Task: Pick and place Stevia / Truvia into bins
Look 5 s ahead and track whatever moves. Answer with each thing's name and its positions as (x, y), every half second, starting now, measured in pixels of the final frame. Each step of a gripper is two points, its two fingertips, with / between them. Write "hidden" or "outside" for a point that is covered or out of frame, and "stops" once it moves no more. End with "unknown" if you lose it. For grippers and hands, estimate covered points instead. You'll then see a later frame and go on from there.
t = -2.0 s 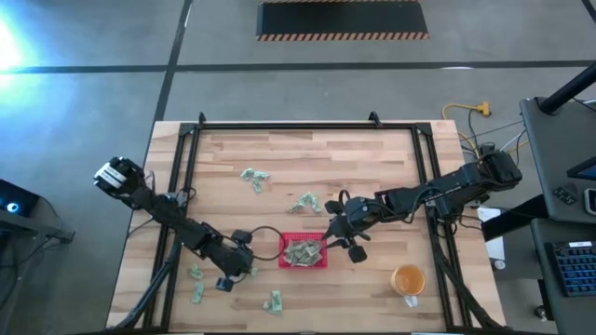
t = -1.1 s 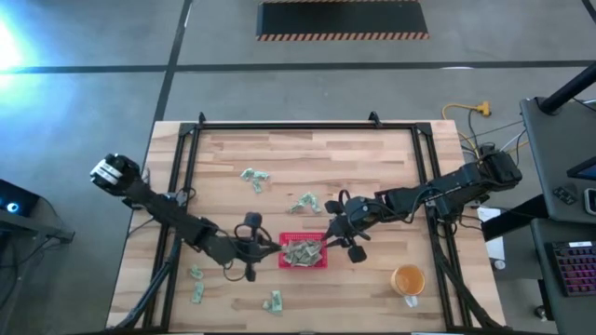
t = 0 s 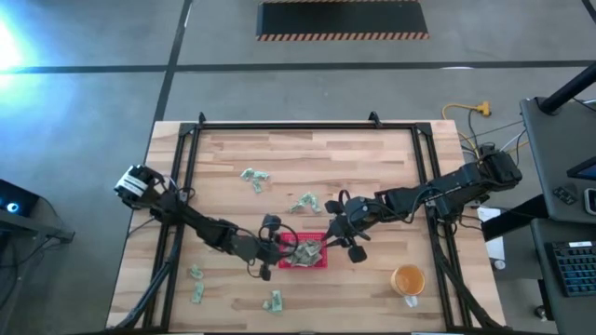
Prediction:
green sweetener packet: (316, 204) (316, 204) (316, 204) (316, 204) (316, 204) (316, 199) (317, 212) (318, 239) (315, 243) stops
robot's left gripper: (296, 247)/(295, 252) (280, 233)/(280, 242) (265, 227)/(265, 236) (259, 220)/(259, 229) (259, 220)/(260, 229) (259, 220)/(260, 229) (259, 219)/(260, 228) (260, 219)/(260, 228) (260, 218)/(260, 227) (243, 226)/(244, 234) (229, 234)/(232, 241)
robot's right gripper: (324, 246)/(322, 242) (320, 213)/(319, 210) (315, 206)/(315, 200) (315, 204)/(316, 195) (318, 204)/(318, 197) (317, 197)/(317, 197) (313, 207)/(313, 206) (316, 238)/(316, 237) (316, 238)/(313, 233) (320, 239)/(316, 232) (324, 238)/(320, 231)

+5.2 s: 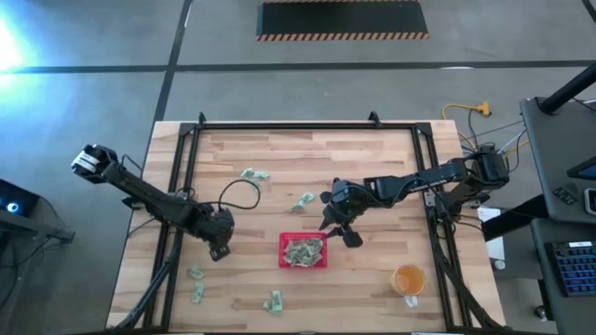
green sweetener packet: (210, 244) hidden hidden hidden hidden (269, 251) (282, 249) (292, 249) stops
robot's left gripper: (222, 234)/(225, 242) (216, 234)/(220, 242) (214, 235)/(217, 242) (215, 238)/(217, 241) (230, 246)/(231, 247) (259, 250)/(259, 251) (286, 249)/(286, 249) (294, 244)/(293, 245) (294, 240)/(292, 248) (293, 233)/(293, 241) (288, 226)/(287, 235)
robot's right gripper: (324, 238)/(320, 231) (324, 238)/(321, 231) (324, 237)/(321, 232) (323, 237)/(321, 232) (321, 231)/(319, 227) (318, 218)/(317, 214) stops

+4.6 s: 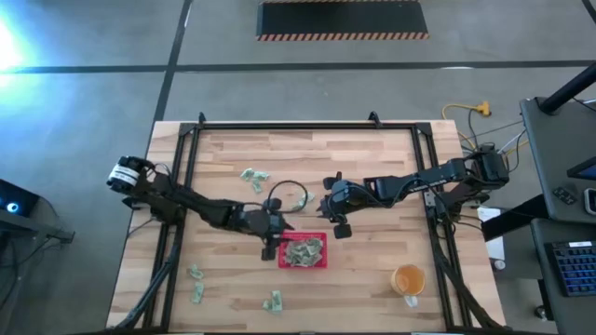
green sweetener packet: (297, 207) (297, 207) (297, 207) (297, 207) (297, 207) (297, 207) (300, 219) (303, 232) (306, 245) stops
robot's left gripper: (294, 231)/(293, 240) (284, 219)/(284, 228) (263, 203)/(265, 211) (256, 210)/(259, 218) (256, 212)/(259, 219) (256, 212)/(259, 219) (257, 212)/(259, 219) (258, 212)/(260, 220) (258, 212)/(260, 220) (249, 196)/(252, 204) (254, 184)/(255, 192)
robot's right gripper: (318, 216)/(317, 212) (318, 216)/(317, 212) (306, 208)/(306, 204) (298, 208)/(298, 203) (299, 212)/(298, 206) (298, 207)/(298, 207) (295, 206)/(295, 206) (309, 247)/(308, 247) (310, 245)/(308, 243) (303, 234)/(300, 229) (307, 231)/(305, 227)

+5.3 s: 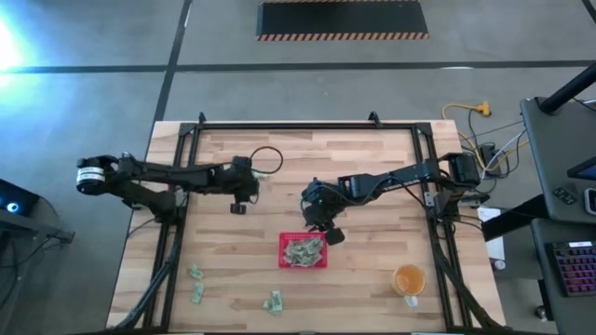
green sweetener packet: (257, 185) hidden hidden hidden hidden hidden hidden hidden (293, 247) stops
robot's left gripper: (256, 182)/(255, 190) (259, 184)/(257, 191) (260, 183)/(258, 191) (250, 185)/(250, 193) (249, 190)/(250, 196) (252, 192)/(252, 193) (267, 202)/(267, 203) (287, 225)/(287, 226) (292, 246)/(291, 247) (292, 244)/(291, 247) (283, 235)/(280, 244)
robot's right gripper: (309, 231)/(307, 227) (309, 231)/(307, 227) (310, 231)/(308, 227) (310, 231)/(308, 228) (309, 231)/(308, 228) (310, 231)/(308, 228) (309, 214)/(308, 211) (314, 203)/(313, 200) (318, 194)/(318, 191) (315, 198)/(315, 195) (306, 207)/(305, 205)

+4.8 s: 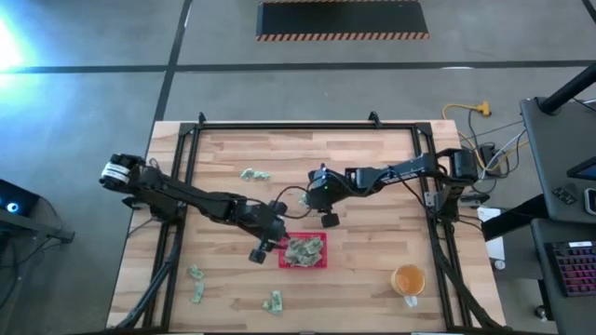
green sweetener packet: (306, 198) (306, 198) (306, 198) (306, 196) (309, 192) (311, 220) (311, 247) (306, 252) stops
robot's left gripper: (289, 239)/(286, 247) (270, 221)/(269, 230) (256, 199)/(258, 208) (256, 199)/(257, 207) (256, 199)/(257, 207) (255, 199)/(256, 207) (254, 199)/(256, 207) (254, 199)/(256, 207) (241, 177)/(244, 184) (243, 166)/(245, 173) (244, 168)/(246, 175)
robot's right gripper: (307, 208)/(307, 205) (305, 206)/(304, 200) (308, 205)/(306, 197) (309, 197)/(309, 188) (311, 193)/(311, 193) (310, 219)/(310, 219) (311, 245)/(311, 245) (309, 251)/(306, 247) (315, 239)/(310, 232) (320, 238)/(316, 232) (320, 238)/(316, 232)

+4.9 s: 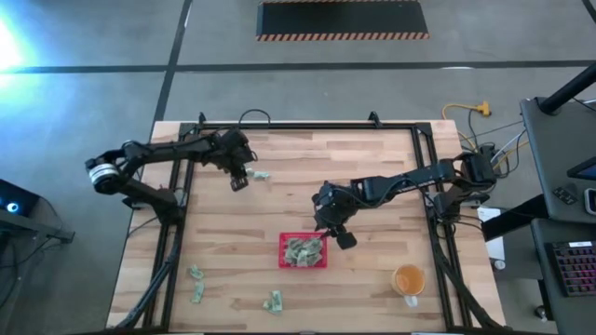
green sweetener packet: (247, 174) (247, 174) (248, 174) (248, 171) (263, 195) (282, 225) (293, 242) stops
robot's left gripper: (244, 167)/(246, 174) (244, 172)/(246, 179) (243, 175)/(244, 175) (244, 172)/(244, 173) (265, 193)/(265, 194) (286, 230)/(286, 230) (289, 237)/(289, 238) (279, 203)/(279, 211) (258, 172)/(259, 179) (254, 174)/(255, 181) (255, 176)/(255, 176)
robot's right gripper: (320, 238)/(316, 232) (319, 238)/(316, 232) (319, 237)/(316, 232) (317, 218)/(315, 214) (318, 207)/(317, 203) (326, 188)/(326, 185) stops

